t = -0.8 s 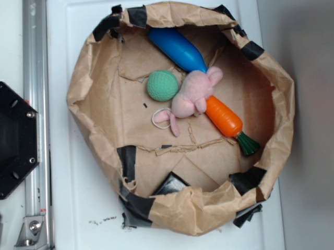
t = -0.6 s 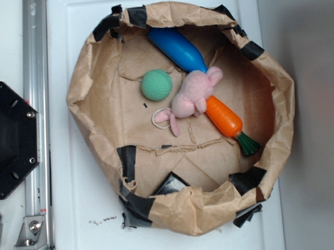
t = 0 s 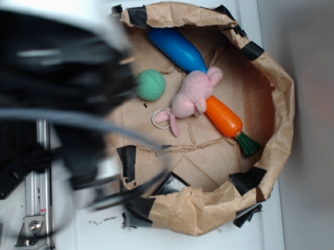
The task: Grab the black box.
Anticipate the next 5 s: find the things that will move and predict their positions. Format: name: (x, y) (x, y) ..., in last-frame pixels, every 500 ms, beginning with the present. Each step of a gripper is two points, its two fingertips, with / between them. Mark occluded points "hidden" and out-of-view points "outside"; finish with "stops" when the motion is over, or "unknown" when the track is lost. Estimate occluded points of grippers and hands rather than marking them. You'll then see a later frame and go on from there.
robot gripper: (65, 86)/(107, 70) (150, 96)/(196, 89) (130, 105)/(172, 89) (129, 121)/(168, 99) (139, 139)/(177, 116) (141, 158)/(177, 134) (142, 174)/(179, 151) (156, 190)/(189, 168) (162, 192)/(189, 174) (146, 150)/(170, 135) (107, 61)/(133, 46)

